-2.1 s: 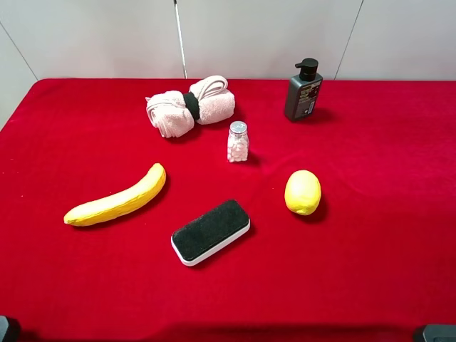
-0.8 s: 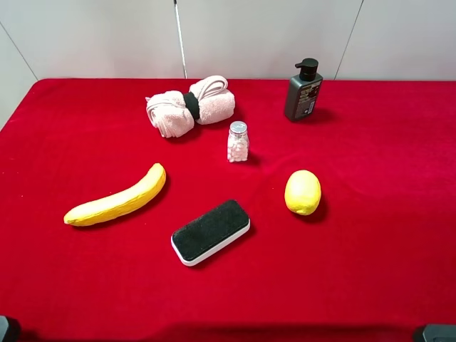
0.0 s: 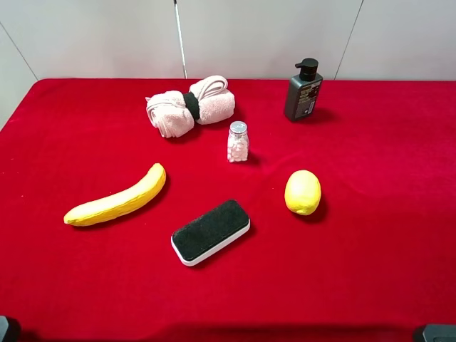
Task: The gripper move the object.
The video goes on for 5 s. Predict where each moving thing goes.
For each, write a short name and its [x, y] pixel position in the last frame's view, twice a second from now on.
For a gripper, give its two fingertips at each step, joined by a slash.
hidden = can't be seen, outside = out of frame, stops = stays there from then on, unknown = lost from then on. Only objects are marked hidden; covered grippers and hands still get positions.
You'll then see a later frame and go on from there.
black robot gripper: outside outside outside outside outside outside outside [44, 215]/[14, 164] [68, 214]/[43, 164] [89, 217]/[68, 170] [106, 220]/[88, 177]

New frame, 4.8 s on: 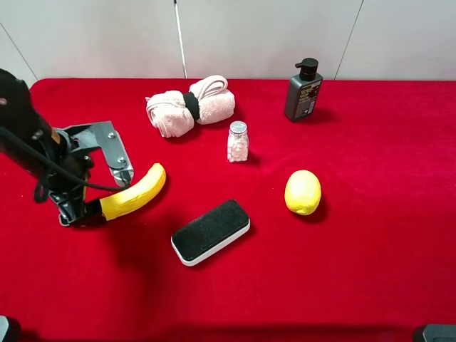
yellow banana: [120, 201] [120, 201] [120, 200] [116, 195] [115, 194] [109, 193] [116, 167] [145, 125] [187, 108] [244, 106] [279, 112]
black robot gripper: [103, 219]/[85, 175] [111, 222]/[96, 180] [111, 221]/[97, 183] [109, 213]/[100, 187] [108, 212]/[100, 188] [102, 210]/[96, 184] [109, 184]/[104, 158] [141, 143]/[136, 117] [183, 127]/[180, 100] [243, 124]/[239, 99] [278, 130]/[274, 105]

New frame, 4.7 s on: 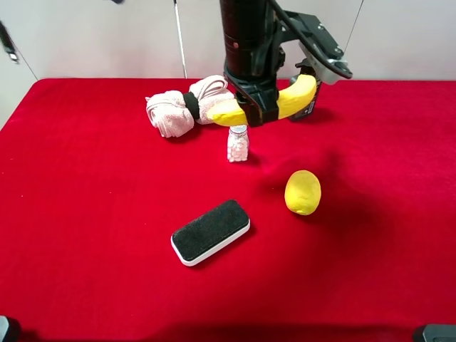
yellow banana: [265, 105] [286, 116] [308, 127] [311, 137] [315, 147] [317, 153] stops
black robot gripper: [264, 123]/[260, 98] [286, 134]/[282, 109] [309, 144]/[304, 120] [311, 153]/[306, 130] [314, 162]/[309, 139] [316, 167]/[310, 145] [316, 166]/[308, 143] [318, 166]/[305, 138] [321, 167]/[304, 135] [320, 167]/[303, 133] [327, 156]/[307, 123]

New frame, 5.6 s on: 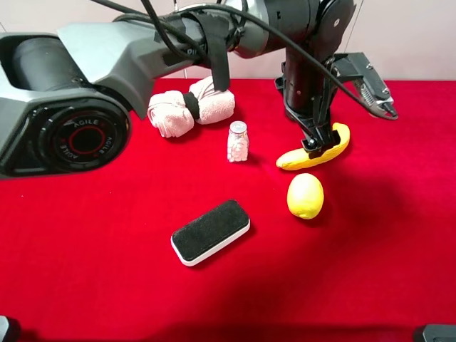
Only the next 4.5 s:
black robot gripper: [333, 143]/[311, 111] [338, 130]/[313, 93] [368, 90]/[337, 51] [267, 137]/[237, 77] [165, 185]/[137, 102] [77, 260]/[46, 164] [35, 308]/[12, 210] [24, 315]/[8, 220] outside outside

